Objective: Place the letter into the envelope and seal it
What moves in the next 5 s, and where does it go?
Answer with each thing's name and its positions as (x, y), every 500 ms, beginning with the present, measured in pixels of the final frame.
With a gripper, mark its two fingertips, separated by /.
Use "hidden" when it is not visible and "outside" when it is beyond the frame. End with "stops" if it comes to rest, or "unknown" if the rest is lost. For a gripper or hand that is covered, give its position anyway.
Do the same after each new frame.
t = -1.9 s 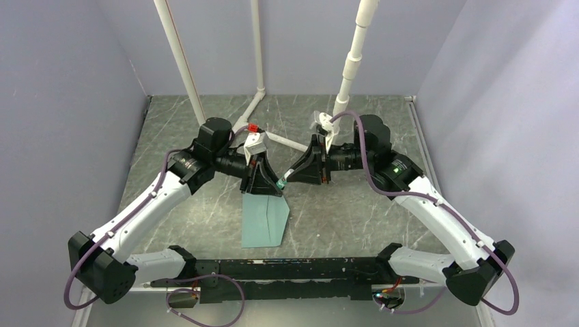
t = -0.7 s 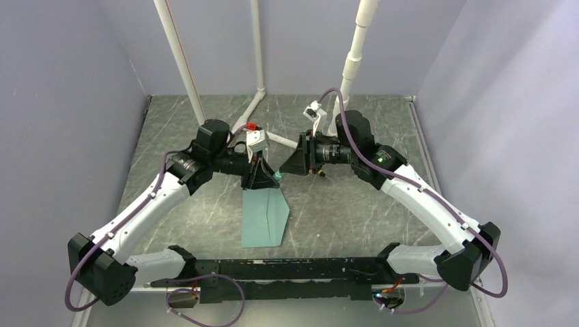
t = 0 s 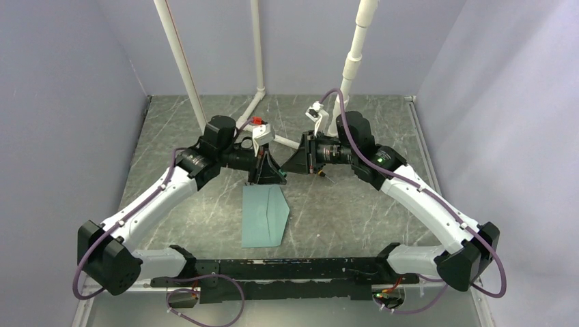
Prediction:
green and white glue stick: (281, 174) (284, 176) (282, 188) (278, 182) (265, 180) (262, 184) (261, 186) (259, 186) (263, 181) (268, 175) (267, 177)
small white glue cap: hidden hidden (318, 147) hidden hidden hidden hidden hidden hidden (305, 182) (305, 182)
robot's left gripper: (286, 178)/(286, 180) (289, 179)/(289, 183) (283, 194)/(283, 197) (280, 188)/(281, 191) (267, 185)/(270, 187) (265, 188)/(267, 190) (263, 192)/(265, 194) (262, 192)/(264, 193) (264, 190)/(266, 191) (272, 179)/(274, 182) (274, 178)/(276, 180)
robot's right gripper: (282, 168)/(284, 167) (288, 171)/(291, 169) (314, 146)/(316, 144) (309, 158)/(313, 156) (302, 177)/(307, 176) (300, 183)/(304, 182) (302, 184)/(307, 183) (299, 186)/(309, 183) (291, 166)/(306, 162) (274, 166)/(285, 165) (269, 165)/(273, 165)

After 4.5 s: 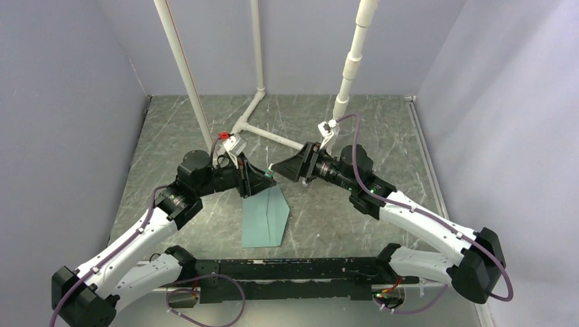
green and white glue stick: (268, 174) (266, 177) (265, 181) (264, 177) (263, 163) (264, 156) (263, 170) (257, 167) (256, 158) stops
robot's left gripper: (273, 179)/(275, 181) (274, 178)/(276, 180) (268, 175)/(275, 180) (271, 181)/(272, 182) (266, 162)/(268, 163) (272, 153)/(273, 155) (271, 165)/(272, 167) (264, 166)/(265, 169) (261, 153)/(262, 154) stops
robot's right gripper: (272, 165)/(282, 164) (270, 164)/(272, 164) (267, 167)/(269, 166) (263, 172)/(267, 169) (266, 175)/(274, 167) (262, 171)/(265, 168) (263, 183)/(263, 181) (262, 181)/(264, 166) (270, 171)/(278, 156) (262, 173)/(269, 160) (262, 168)/(263, 165)

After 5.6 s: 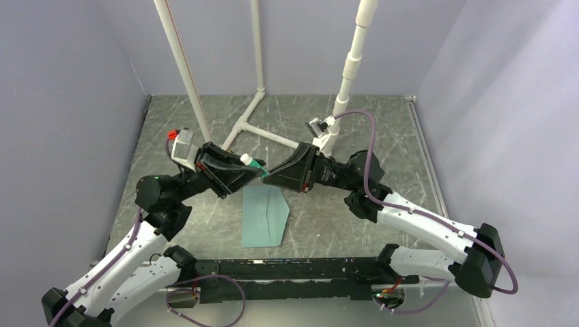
green and white glue stick: (256, 167) (252, 163) (256, 157) (257, 157) (258, 157) (257, 154) (256, 150) (255, 157) (255, 175) (252, 173) (254, 162)
robot's left gripper: (263, 164)/(263, 168) (259, 160)/(259, 164) (261, 156)/(261, 158) (263, 156)/(263, 158) (264, 157)/(264, 158) (263, 152)/(264, 157) (261, 144)/(262, 146) (259, 143)/(260, 145) (266, 175)/(265, 181) (259, 161)/(260, 166) (261, 153)/(262, 155)
robot's right gripper: (263, 176)/(262, 174) (281, 171)/(283, 153) (276, 167)/(284, 142) (266, 176)/(273, 149) (261, 169)/(266, 156) (262, 165)/(264, 158) (259, 158)/(263, 152) (257, 157)/(260, 152) (251, 195)/(251, 189) (262, 198)/(268, 174) (254, 184)/(264, 163)

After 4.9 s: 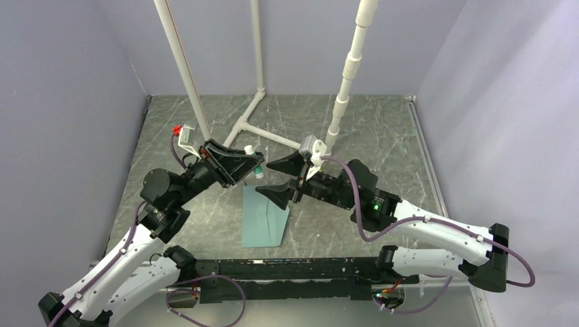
green and white glue stick: (254, 162) (252, 160) (247, 166) (243, 172) (243, 173) (248, 167) (246, 182) (245, 179) (249, 158) stops
robot's left gripper: (262, 154)/(262, 156) (260, 152)/(260, 154) (258, 181)/(256, 188) (254, 186)/(252, 193) (253, 161)/(253, 165) (256, 160)/(256, 163) (255, 174)/(254, 181) (255, 174)/(254, 180) (256, 151)/(255, 152) stops
robot's right gripper: (256, 187)/(266, 165) (254, 172)/(255, 170) (252, 201)/(252, 198) (265, 210)/(261, 191) (260, 188)/(270, 162) (258, 179)/(262, 169) (256, 190)/(257, 184) (273, 194)/(280, 167) (257, 175)/(273, 143) (251, 165)/(260, 148) (247, 160)/(254, 149)

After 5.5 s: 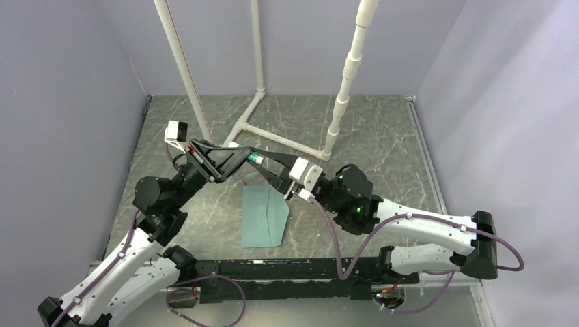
green and white glue stick: (246, 153) (252, 151) (269, 160) (277, 151) (279, 158) stops
robot's left gripper: (253, 148)/(251, 148) (253, 153)/(247, 155) (262, 150)/(258, 155) (269, 161)/(268, 162) (271, 162)/(268, 163) (275, 158)/(273, 157) stops
robot's right gripper: (247, 157)/(251, 148) (254, 154)/(257, 149) (271, 162)/(274, 156) (277, 157)/(279, 150) (281, 160)/(283, 154) (281, 167)/(283, 160) (283, 166)/(284, 159) (275, 179)/(280, 149) (271, 168)/(273, 153) (271, 164)/(272, 153) (268, 164)/(270, 153)

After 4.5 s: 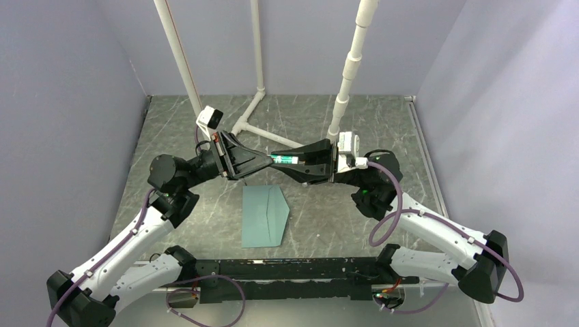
green and white glue stick: (280, 160) (280, 160) (280, 160) (280, 161) (280, 159) (279, 147) hidden hidden hidden hidden hidden
robot's left gripper: (273, 158)/(273, 158) (273, 158)/(272, 157) (273, 158)/(272, 158) (273, 159)/(272, 158) (273, 158)/(272, 158) (270, 163)/(266, 163) (250, 191)/(252, 190) (249, 221)/(249, 221) (252, 225)/(252, 225) stops
robot's right gripper: (271, 163)/(272, 154) (268, 164)/(269, 154) (268, 166)/(270, 152) (268, 168)/(270, 149) (269, 162)/(269, 154) (269, 148)/(271, 142) (277, 160)/(282, 157) (265, 210)/(269, 207) (261, 215)/(265, 213) (258, 211)/(262, 208) (259, 209)/(263, 207)

